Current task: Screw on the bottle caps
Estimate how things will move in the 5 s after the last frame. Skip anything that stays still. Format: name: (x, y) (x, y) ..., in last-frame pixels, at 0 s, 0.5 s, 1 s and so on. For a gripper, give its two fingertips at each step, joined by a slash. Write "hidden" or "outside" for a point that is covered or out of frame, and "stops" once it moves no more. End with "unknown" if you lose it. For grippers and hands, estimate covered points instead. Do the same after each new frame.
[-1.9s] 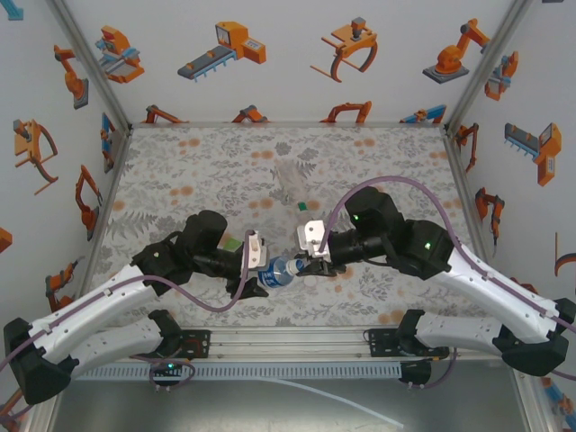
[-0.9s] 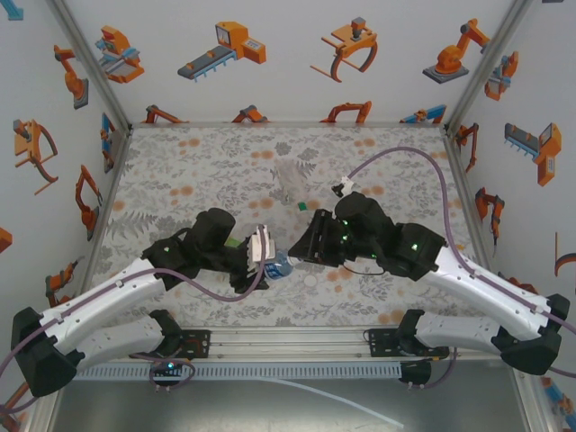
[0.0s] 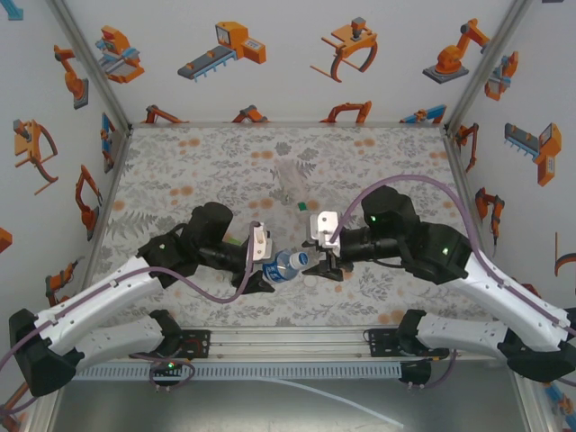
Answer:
robot's right gripper: (296, 266)/(296, 243) (294, 269)/(292, 249) (292, 267)/(290, 252) (291, 236)/(299, 234) (296, 225)/(307, 229) (298, 231)/(310, 215) (298, 269)/(295, 245) (294, 269)/(291, 254) (288, 252)/(291, 243) (297, 232)/(306, 235) (302, 223)/(315, 214)

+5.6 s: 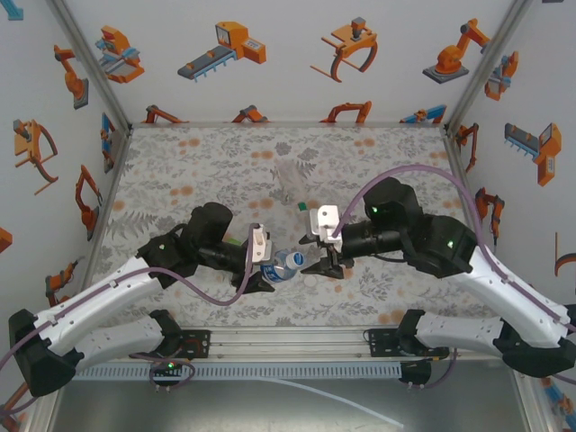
blue-label bottle: (281, 266) (279, 264) (278, 262) (283, 257) (297, 246) (312, 231) (327, 210) (343, 189) (352, 176) stops
blue and white cap: (295, 260) (294, 258) (293, 256) (297, 250) (309, 238) (321, 223) (334, 201) (348, 179) (356, 166) (356, 166) hidden
robot's left gripper: (284, 263)/(281, 284) (284, 264)/(281, 286) (283, 264)/(280, 286) (279, 253)/(281, 274) (277, 231)/(285, 267) (258, 211)/(276, 241) (227, 201)/(253, 217) (222, 202)/(249, 215) (223, 203)/(249, 215) (224, 209)/(252, 219) (229, 230)/(254, 239)
robot's right gripper: (295, 265)/(293, 240) (289, 267)/(287, 251) (287, 259)/(287, 246) (295, 229)/(303, 230) (299, 226)/(307, 230) (331, 195)/(342, 196) (341, 155)/(351, 154) (351, 149)/(360, 148) (348, 151)/(362, 151) (350, 149)/(368, 148) (355, 178)/(373, 178)

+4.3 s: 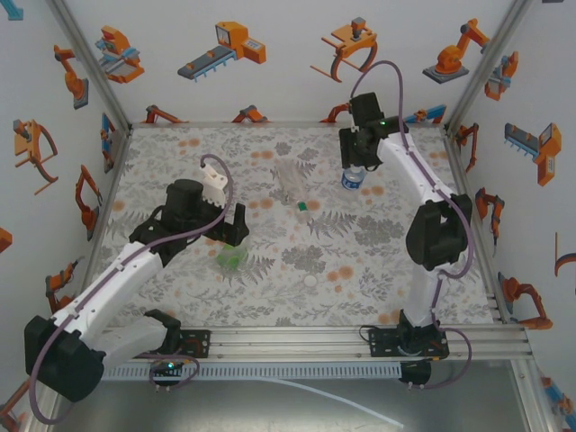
green-label clear bottle: (232, 254) (232, 254) (232, 254) (234, 254) (236, 255) (238, 248) (240, 236) (242, 227) stops
robot's left gripper: (224, 205)/(251, 216) (227, 221)/(252, 229) (231, 235)/(254, 243) (237, 241)/(257, 244) (236, 246)/(254, 249) (236, 245)/(251, 248) (243, 219)/(256, 227) (242, 220)/(253, 234) stops
robot's right gripper: (348, 152)/(365, 151) (354, 163)/(372, 163) (356, 191)/(374, 191) (357, 197)/(374, 198) (357, 199)/(373, 201) (356, 200)/(371, 201) (338, 215)/(352, 215) (315, 236)/(329, 234) (303, 245)/(315, 242) (295, 241)/(308, 238) (292, 236)/(304, 233)

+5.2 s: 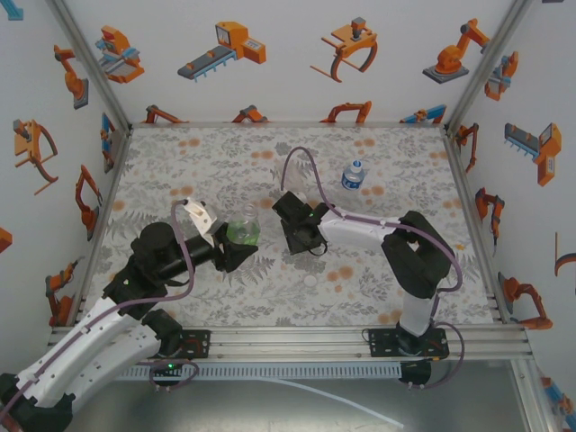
robot's right gripper: (292, 237)/(303, 234) (286, 244)/(294, 242) (276, 258)/(285, 254) (277, 256)/(288, 252) (278, 258)/(289, 253) (277, 256)/(286, 252) (277, 254)/(286, 252) (300, 246)/(309, 251) (310, 244)/(321, 249) (288, 239)/(302, 238) (291, 247)/(303, 245)

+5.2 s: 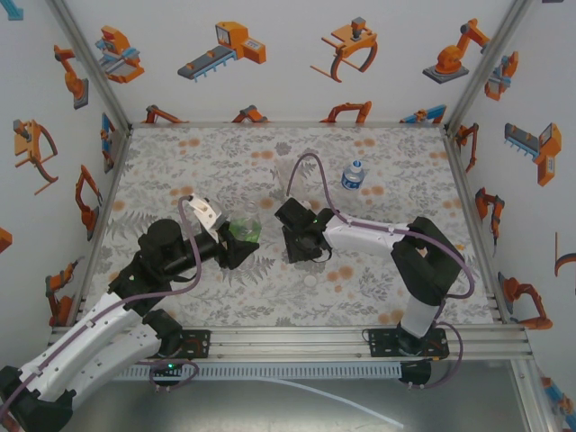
robot's right gripper: (291, 247)/(302, 245) (288, 244)/(300, 242) (288, 247)/(301, 245) (288, 243)/(302, 240) (288, 243)/(302, 241) (290, 247)/(303, 244) (292, 249)/(296, 248) (296, 242)/(302, 245) (312, 239)/(322, 241) (309, 246)/(316, 247) (303, 246)/(308, 247)

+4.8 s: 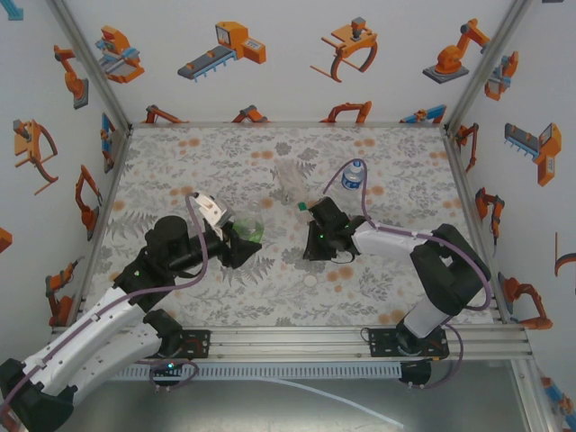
green-label clear bottle: (249, 225) (251, 225) (251, 225) (251, 226) (254, 229) (254, 229) (254, 229) (254, 229) (254, 229) (260, 237) (269, 255)
robot's left gripper: (249, 221)/(259, 233) (251, 221)/(262, 234) (255, 222)/(265, 234) (249, 222)/(261, 233) (253, 227)/(263, 238) (253, 227)/(263, 238) (253, 226)/(264, 237) (254, 226)/(264, 237) (254, 226)/(264, 237) (260, 231)/(268, 245) (267, 247)/(270, 266)
robot's right gripper: (307, 244)/(313, 245) (311, 251)/(319, 255) (326, 247)/(335, 252) (300, 242)/(313, 241) (302, 249)/(315, 247) (301, 248)/(313, 247) (300, 247)/(311, 245) (299, 246)/(311, 245) (300, 246)/(310, 244) (300, 230)/(310, 227) (298, 232)/(304, 223)

